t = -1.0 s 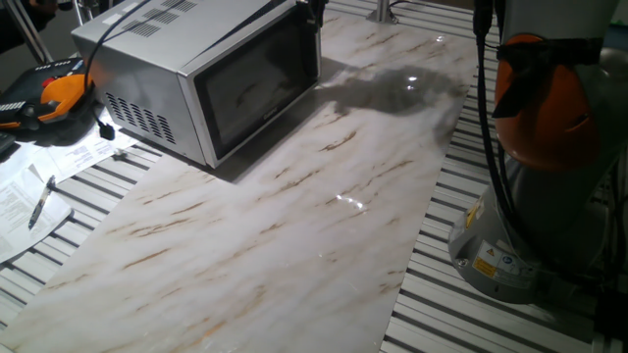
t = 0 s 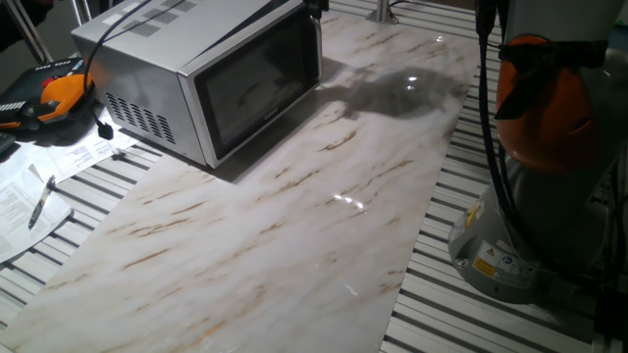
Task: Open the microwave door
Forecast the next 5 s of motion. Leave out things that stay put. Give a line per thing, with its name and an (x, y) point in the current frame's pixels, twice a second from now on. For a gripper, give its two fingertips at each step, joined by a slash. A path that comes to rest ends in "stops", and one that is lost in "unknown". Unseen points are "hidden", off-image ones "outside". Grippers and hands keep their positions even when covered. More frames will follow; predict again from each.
silver microwave door with dark window: (257, 79) (257, 79) (257, 79) (257, 79) (257, 79) (257, 79) (257, 79) (259, 81) (266, 85) (274, 90) (277, 92)
black robot gripper: (322, 18)/(315, 15) outside (292, 5)/(286, 3) (291, 8)/(284, 6) (289, 11)/(281, 9) (287, 13)/(279, 10) (286, 14)/(277, 11) (288, 18)/(280, 15) (296, 26)/(287, 23) (304, 34)/(294, 31) (299, 21)/(290, 18)

